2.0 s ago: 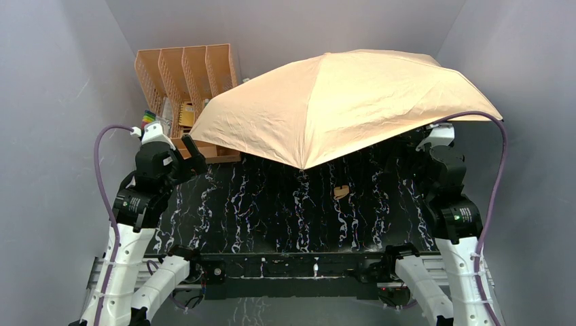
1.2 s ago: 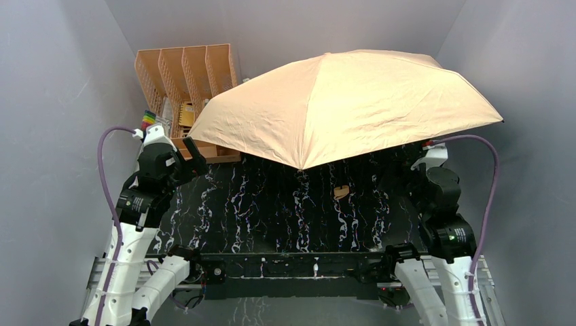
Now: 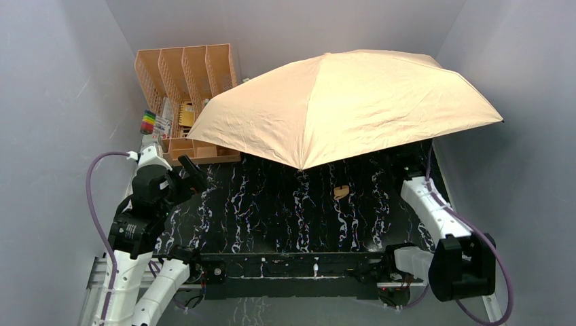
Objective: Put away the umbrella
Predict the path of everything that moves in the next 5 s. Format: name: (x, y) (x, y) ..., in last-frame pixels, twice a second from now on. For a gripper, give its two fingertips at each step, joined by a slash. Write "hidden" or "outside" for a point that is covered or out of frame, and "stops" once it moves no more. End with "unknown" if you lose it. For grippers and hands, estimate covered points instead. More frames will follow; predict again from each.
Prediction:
beige umbrella with black lining: (342, 110) (342, 110) (345, 108) (356, 98) (372, 80) (361, 79) (335, 86) (332, 91) (329, 93) (328, 94) (328, 99)
robot's left gripper: (179, 185)/(205, 172) (181, 190)/(206, 176) (180, 191)/(206, 177) (185, 190)/(211, 178) (201, 179)/(224, 171) (219, 163)/(238, 159) (237, 145)/(251, 141) (284, 160)/(301, 163) (311, 155)/(326, 160) (321, 155)/(325, 157) (324, 157)/(325, 157)
robot's right gripper: (339, 140)/(359, 138) (327, 113)/(344, 109) (323, 103)/(332, 101) (328, 92)/(329, 92) (336, 72)/(337, 72) (350, 54)/(351, 54) (323, 77)/(323, 78) (312, 90)/(313, 91) (309, 98)/(309, 98) (306, 104)/(306, 105) (306, 104)/(307, 104)

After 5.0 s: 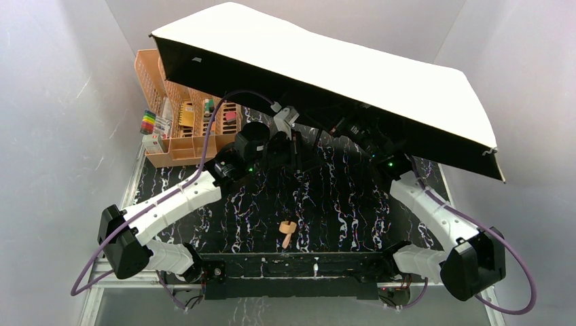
beige umbrella with black lining: (328, 99) (308, 108) (309, 108) (309, 108) (310, 108) (312, 109) (311, 108) (311, 108) (311, 107) (313, 107) (324, 130)
robot's left gripper: (321, 159)/(323, 160) (307, 165)/(309, 165) (308, 165)/(310, 165) (308, 165)/(310, 165) (309, 165)/(311, 166) (310, 167)/(312, 167) (310, 167)/(312, 168) (310, 167)/(312, 167) (310, 166)/(312, 166) (309, 165)/(311, 165) (314, 169)/(316, 170)
robot's right gripper: (307, 110)/(308, 111) (319, 130)/(328, 135) (328, 127)/(342, 130) (320, 113)/(338, 115) (319, 118)/(340, 117) (318, 100)/(331, 104) (310, 89)/(321, 94) (306, 84)/(315, 89) (302, 84)/(309, 87) (307, 89)/(309, 89) (323, 101)/(325, 103)

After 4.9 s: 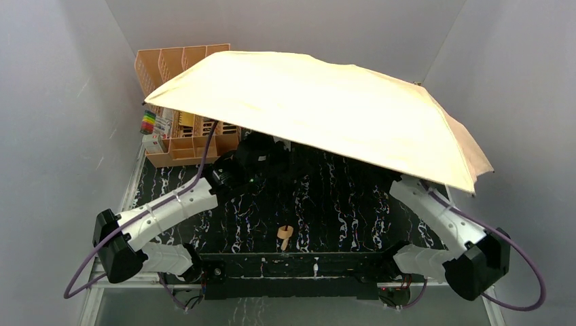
beige umbrella with black lining: (324, 119) (323, 153) (328, 138) (336, 131) (344, 123) (351, 118) (354, 116) (349, 122) (334, 141) (325, 139) (317, 118)
robot's left gripper: (310, 165)/(312, 166) (313, 171)/(315, 172) (307, 164)/(309, 166) (309, 144)/(311, 145) (298, 152)/(307, 156) (277, 171)/(296, 181) (269, 189)/(286, 198) (268, 196)/(280, 203) (277, 195)/(282, 199) (291, 171)/(297, 174) (288, 158)/(295, 161)
robot's right gripper: (316, 92)/(318, 93) (320, 115)/(322, 116) (323, 118)/(326, 120) (308, 135)/(310, 137) (314, 139)/(317, 141) (323, 135)/(326, 137) (325, 133)/(328, 136) (325, 134)/(328, 136) (321, 138)/(323, 141) (294, 165)/(297, 167) (287, 148)/(290, 149)

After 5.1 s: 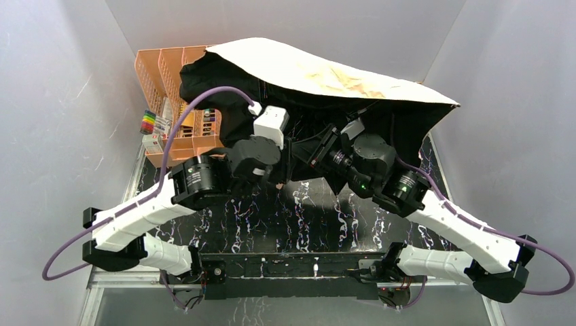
beige umbrella with black lining: (315, 113) (319, 152) (324, 152) (330, 160) (332, 167) (330, 170) (328, 173) (328, 173) (328, 176) stops
robot's left gripper: (288, 158)/(297, 161) (295, 187)/(303, 189) (302, 178)/(309, 180) (302, 184)/(308, 186) (304, 188)/(310, 189) (294, 192)/(311, 196) (274, 175)/(295, 181) (277, 130)/(296, 135) (285, 158)/(299, 163) (285, 151)/(302, 157) (281, 137)/(297, 144)
robot's right gripper: (285, 147)/(288, 149) (300, 177)/(303, 179) (308, 168)/(313, 173) (327, 179)/(337, 189) (338, 195)/(350, 202) (346, 171)/(361, 173) (327, 161)/(345, 159) (338, 155)/(353, 154) (331, 181)/(343, 180) (319, 157)/(332, 154) (341, 167)/(355, 166)

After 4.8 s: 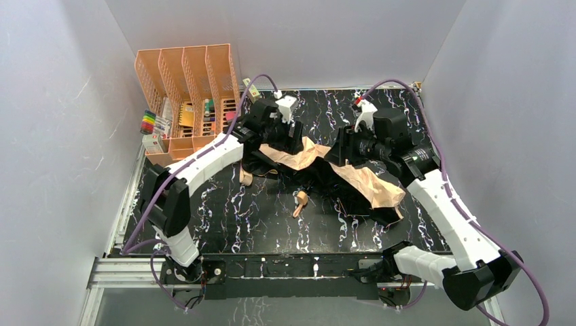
beige umbrella with black lining: (326, 177) (326, 177) (325, 180) (324, 179) (323, 179) (322, 179) (322, 182) (327, 188) (327, 190) (326, 190) (318, 195)
robot's left gripper: (286, 141)/(303, 148) (282, 144)/(298, 151) (292, 162)/(306, 169) (268, 123)/(284, 128) (259, 138)/(265, 139) (259, 140)/(262, 141) (267, 154)/(268, 155) (296, 177)/(296, 178) (315, 190)/(316, 191) (322, 172)/(325, 174) (281, 146)/(292, 150)
robot's right gripper: (325, 156)/(338, 154) (340, 173)/(352, 173) (328, 181)/(342, 181) (360, 159)/(376, 162) (403, 180)/(403, 180) (394, 195)/(394, 195) (373, 203)/(373, 203) (349, 203)/(349, 203) (330, 192)/(330, 192) (323, 205)/(323, 205) (340, 194)/(348, 197)

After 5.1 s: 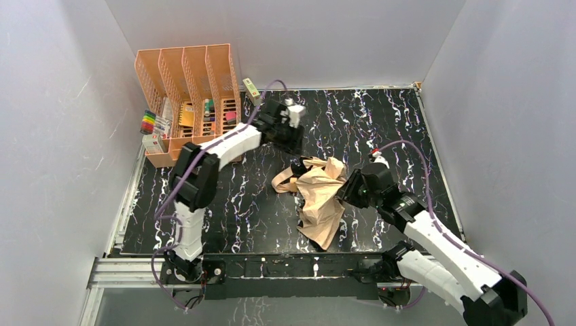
beige umbrella with black lining: (318, 195) (318, 195) (318, 195) (317, 188) (318, 180) (321, 174) (322, 169) (322, 166) (322, 162) (324, 157) (325, 154)
robot's left gripper: (294, 151)/(303, 154) (268, 168)/(280, 172) (277, 201)/(290, 205) (280, 203)/(292, 207) (283, 206)/(301, 213) (296, 212)/(317, 222) (310, 208)/(332, 220) (316, 203)/(327, 209) (333, 170)/(334, 171) (334, 138)/(334, 138) (330, 135)/(331, 135)
robot's right gripper: (336, 193)/(342, 195) (338, 202)/(349, 205) (320, 209)/(333, 211) (316, 199)/(319, 200) (316, 164)/(316, 164) (329, 158)/(329, 158) (332, 155)/(332, 155) (331, 155)/(331, 155) (328, 151)/(328, 151) (331, 149)/(335, 151) (341, 141)/(345, 143)

